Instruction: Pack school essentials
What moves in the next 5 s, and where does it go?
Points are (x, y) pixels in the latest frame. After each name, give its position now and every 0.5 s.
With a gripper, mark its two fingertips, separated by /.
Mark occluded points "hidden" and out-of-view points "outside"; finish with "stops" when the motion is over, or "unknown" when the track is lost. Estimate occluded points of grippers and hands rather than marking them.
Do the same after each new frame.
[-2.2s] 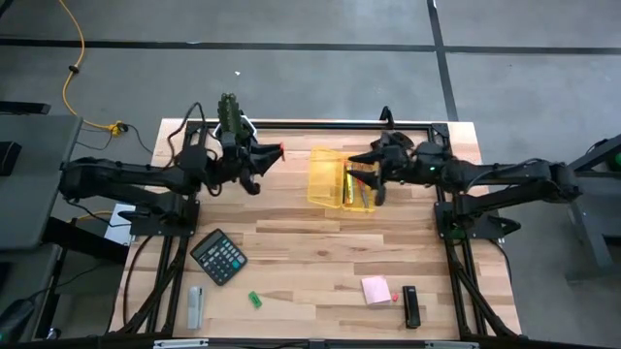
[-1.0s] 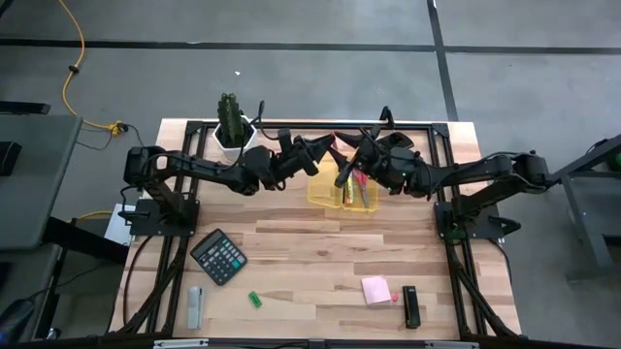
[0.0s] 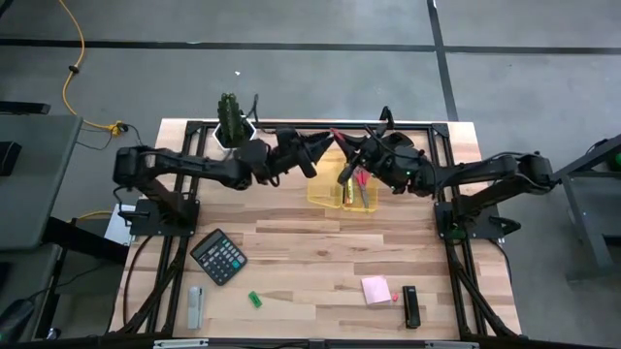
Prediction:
small red eraser: (339, 136) (357, 144) (359, 147) (360, 179) (357, 186) stops
robot's left gripper: (329, 132)/(333, 137) (284, 136)/(287, 150) (265, 157)/(266, 171) (265, 154)/(266, 167) (264, 151)/(266, 164) (263, 148)/(266, 161) (263, 147)/(266, 160) (263, 147)/(265, 160) (263, 148)/(266, 160) (273, 163)/(275, 177) (261, 267)/(251, 278)
robot's right gripper: (334, 135)/(334, 135) (354, 146)/(354, 146) (356, 150)/(356, 150) (364, 178)/(364, 178) (356, 187)/(356, 187) (356, 185)/(358, 185) (351, 186)/(360, 183) (351, 151)/(355, 142) (361, 148)/(363, 134) stops

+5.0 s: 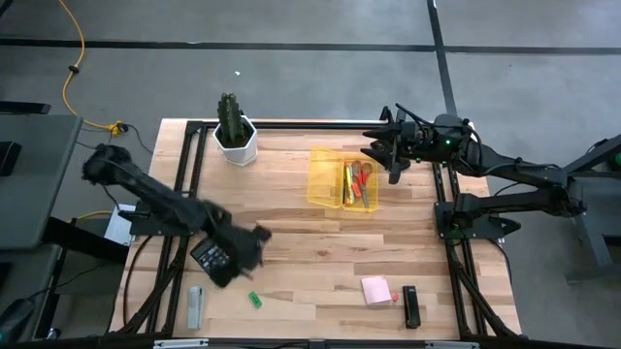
small green eraser: (255, 300) hidden hidden hidden (279, 211) (287, 182) (291, 155) (292, 155) (303, 138) (317, 120) (318, 122)
robot's left gripper: (261, 267)/(251, 278) (257, 298)/(247, 306) (259, 295)/(250, 303) (257, 297)/(254, 299) (270, 254)/(268, 258) (286, 164)/(286, 169) (291, 154)/(291, 157) (293, 153)/(292, 156) (303, 132)/(303, 134) (317, 121)/(318, 121) (319, 122)/(320, 122)
robot's right gripper: (360, 150)/(363, 135) (361, 146)/(364, 133) (361, 146)/(364, 133) (361, 146)/(364, 133) (361, 146)/(364, 133) (358, 145)/(361, 132) (348, 153)/(349, 139) (346, 156)/(348, 141) (321, 162)/(325, 147) (313, 139)/(321, 125) (317, 127)/(327, 115)

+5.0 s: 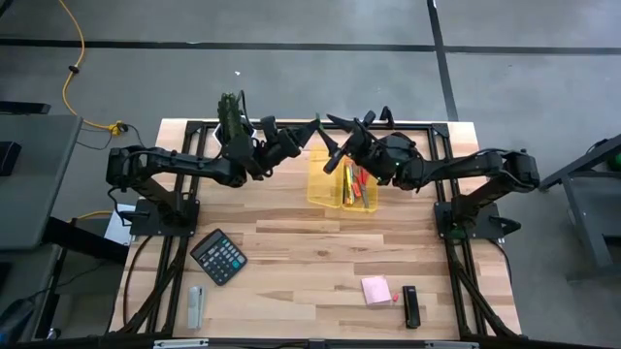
small green eraser: (318, 122) (321, 120) (344, 121) (363, 130) (370, 154) (365, 181) (361, 197) stops
robot's left gripper: (319, 122)/(320, 122) (319, 122)/(320, 123) (308, 114)/(310, 118) (272, 139)/(274, 153) (272, 146)/(274, 161) stops
robot's right gripper: (317, 127)/(327, 115) (321, 122)/(322, 122) (337, 116)/(337, 115) (367, 141)/(367, 141) (374, 144)/(374, 144) (370, 193)/(370, 193) (363, 199)/(363, 199) (361, 201)/(361, 200) (361, 199)/(363, 194) (358, 174)/(361, 164) (359, 159)/(358, 145)

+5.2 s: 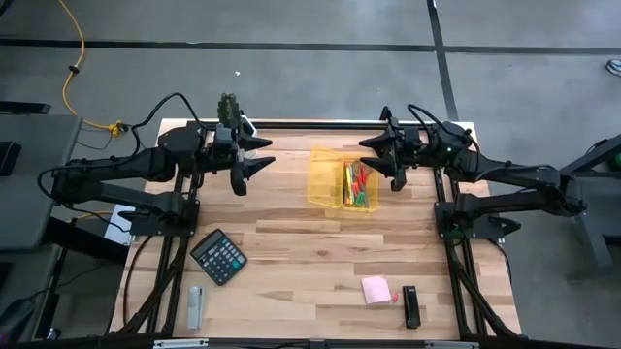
pink sticky note pad: (376, 290) (376, 290) (376, 290) (376, 290) (376, 290) (376, 290) (376, 290) (375, 290) (375, 290) (373, 288) (364, 279)
robot's right gripper: (360, 158)/(359, 144) (360, 158)/(359, 144) (361, 187)/(363, 181) (395, 255)/(402, 251) (385, 273)/(392, 267) (379, 280)/(387, 274) (381, 286)/(389, 280) (375, 282)/(382, 276) (376, 277)/(381, 273) (376, 274)/(376, 274) (367, 256)/(367, 256)

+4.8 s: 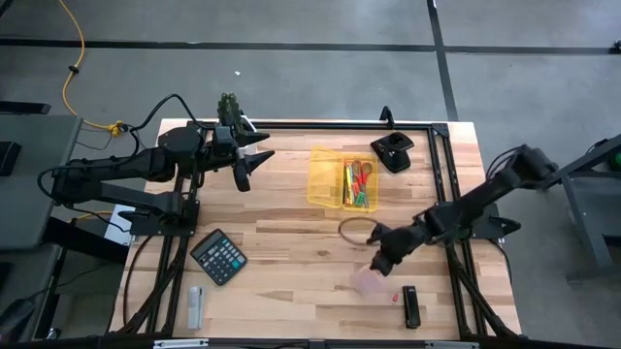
pink sticky note pad: (369, 281) (358, 275) (358, 275) (358, 275) (358, 275) (358, 275) (356, 277) (350, 268) (344, 262) stops
robot's right gripper: (371, 269)/(371, 269) (364, 244)/(364, 244) (364, 251)/(364, 251) (358, 267)/(360, 256) (359, 265)/(361, 254) (360, 268)/(362, 259) (355, 263)/(355, 263) (348, 256)/(348, 256) (347, 245)/(347, 245) (336, 253)/(338, 243) (334, 249)/(337, 239)

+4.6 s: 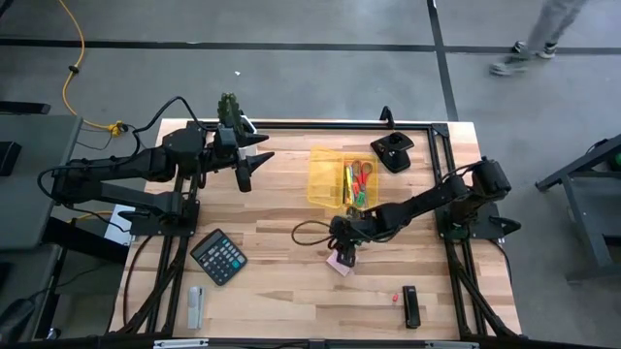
robot's left gripper: (269, 138)/(273, 153) (268, 138)/(273, 152) (268, 137)/(273, 151) (268, 137)/(273, 151) (268, 138)/(273, 152) (268, 139)/(273, 153) (268, 139)/(273, 153) (270, 145)/(275, 158) (293, 225)/(292, 237) (311, 271)/(311, 271) (324, 267)/(324, 267)
robot's right gripper: (334, 247)/(336, 236) (337, 249)/(339, 239) (339, 250)/(341, 240) (338, 255)/(339, 245) (340, 253)/(341, 249) (342, 244)/(342, 244) (350, 263)/(354, 256) (345, 258)/(351, 253) stops

